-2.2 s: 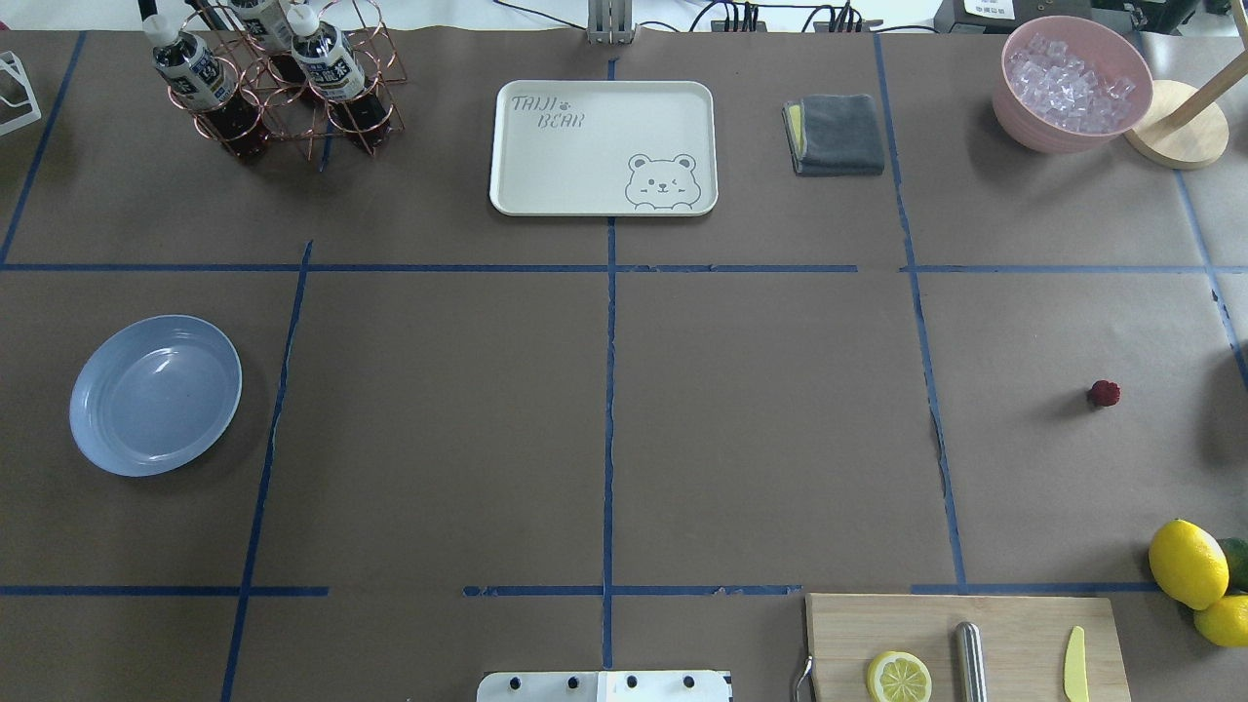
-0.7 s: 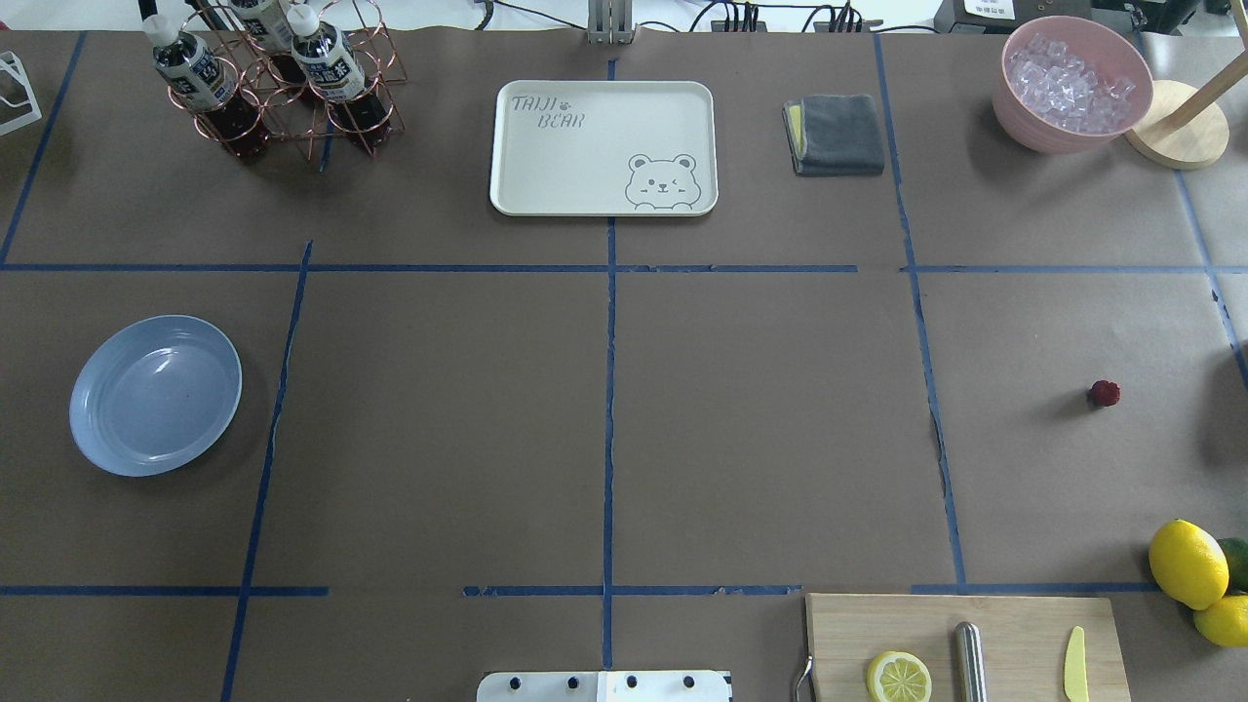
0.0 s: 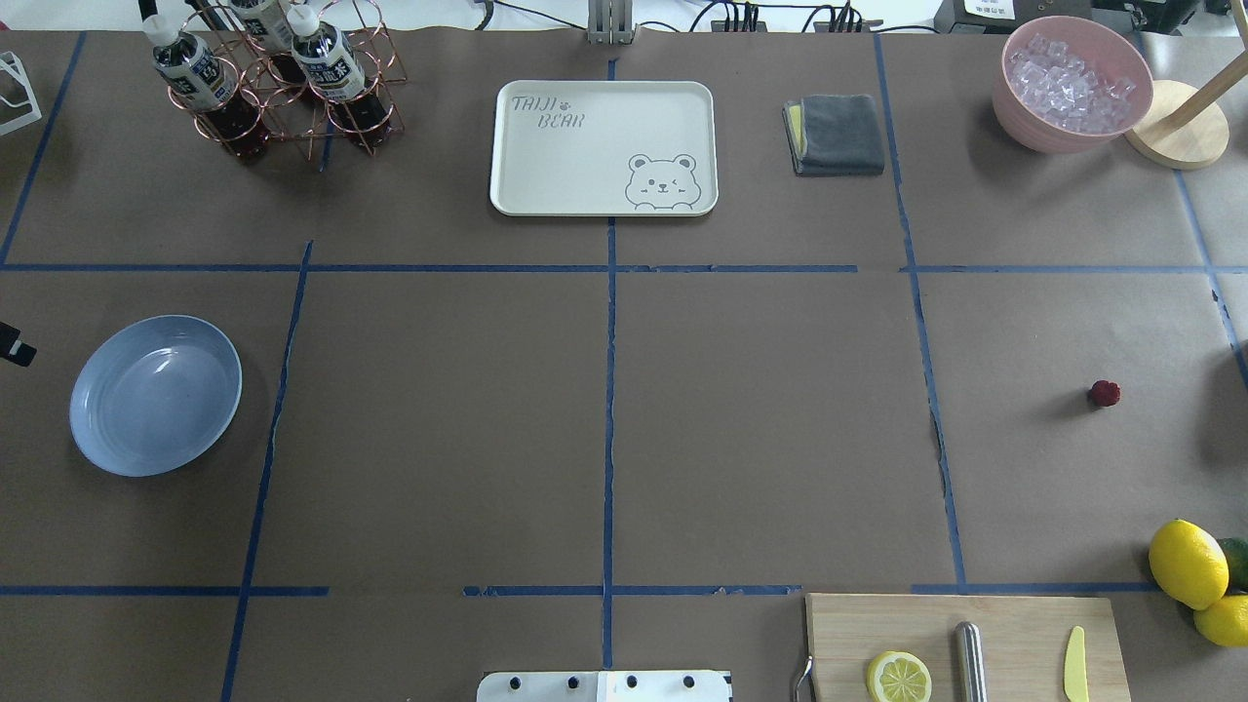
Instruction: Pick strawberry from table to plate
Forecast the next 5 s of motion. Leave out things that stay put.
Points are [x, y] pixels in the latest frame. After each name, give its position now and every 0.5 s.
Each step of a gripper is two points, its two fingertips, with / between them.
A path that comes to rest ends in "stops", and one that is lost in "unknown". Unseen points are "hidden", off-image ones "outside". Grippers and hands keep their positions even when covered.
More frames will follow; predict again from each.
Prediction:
blue plate: [156, 394] [156, 394] [156, 394] [165, 398] [315, 411] [502, 425] [607, 429] [618, 419] stops
robot's left gripper: outside/[33, 359] [28, 364]/[86, 375] [62, 376]/[113, 389] [102, 390]/[112, 393] [194, 369]/[197, 369] [428, 408]/[431, 408] [534, 437]/[537, 436] [537, 429]/[541, 429] [519, 425]/[565, 417] stops
robot's right gripper: outside outside outside outside outside outside outside outside [1191, 365]/outside [1099, 388]/[1166, 388] [1064, 390]/[1128, 388]

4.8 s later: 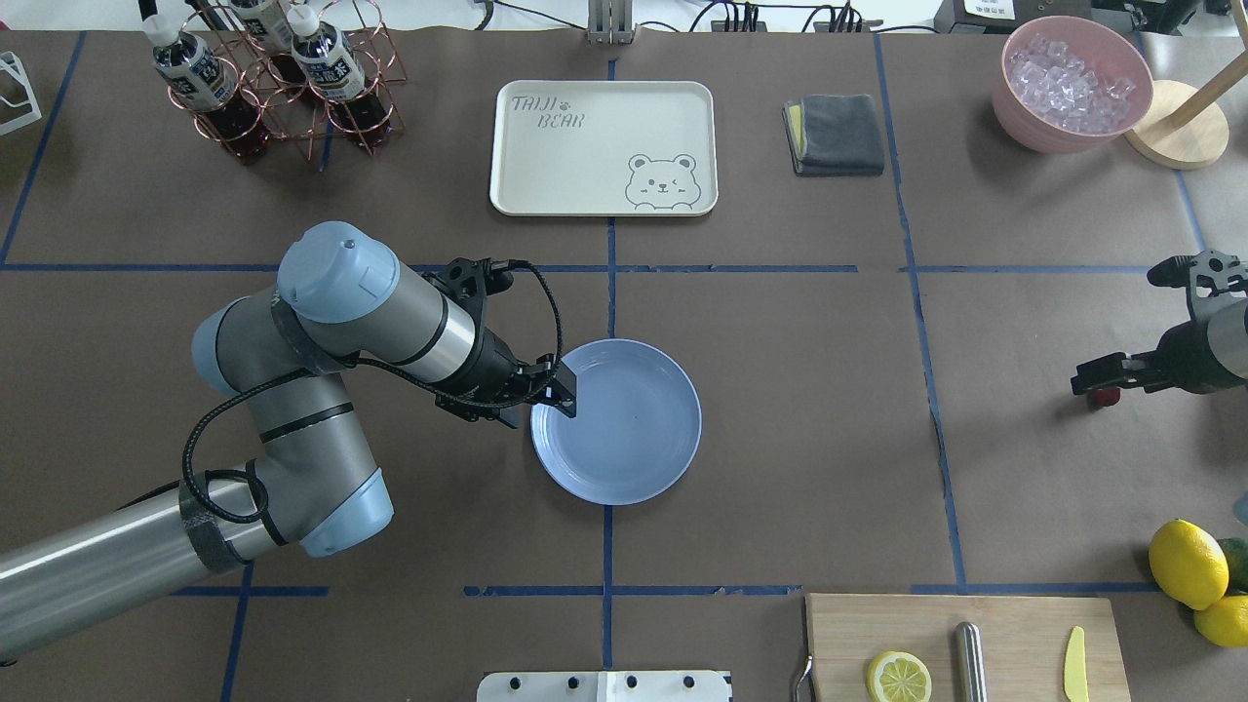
red strawberry: [1104, 394] [1104, 394] [1104, 394] hidden [1012, 380] [909, 380] [666, 410] hidden hidden hidden hidden
robot's left gripper: [521, 421]/[573, 411] [519, 421]/[573, 411] [520, 423]/[574, 411] [520, 424]/[574, 412] [499, 424]/[553, 412] [422, 395]/[475, 387] [375, 381]/[426, 376] stops
robot's right gripper: [1072, 391]/[1138, 389] [1064, 394]/[1127, 392] [1074, 401]/[1128, 400] [1083, 398]/[1105, 398] [1018, 383]/[1040, 385] [791, 384]/[814, 392] [625, 406]/[649, 415] [605, 418]/[628, 427] [602, 412]/[625, 420] [597, 410]/[625, 421] [602, 399]/[670, 424]

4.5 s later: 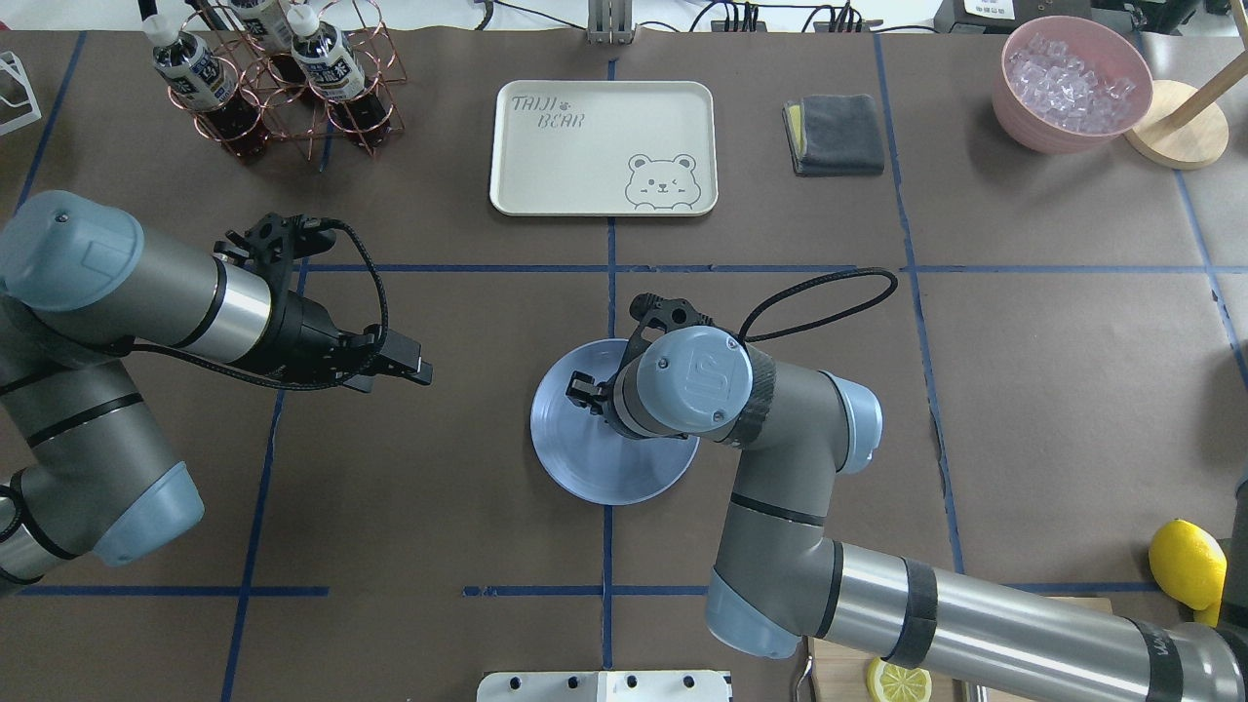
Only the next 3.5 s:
robot's left gripper: [374, 383]/[429, 377] [365, 381]/[419, 374] [255, 346]/[315, 353] [32, 267]/[94, 298] outside outside outside outside
robot's right gripper: [597, 410]/[626, 421] [605, 398]/[674, 424] [801, 366]/[875, 385] [1075, 328]/[1149, 331] outside outside outside outside

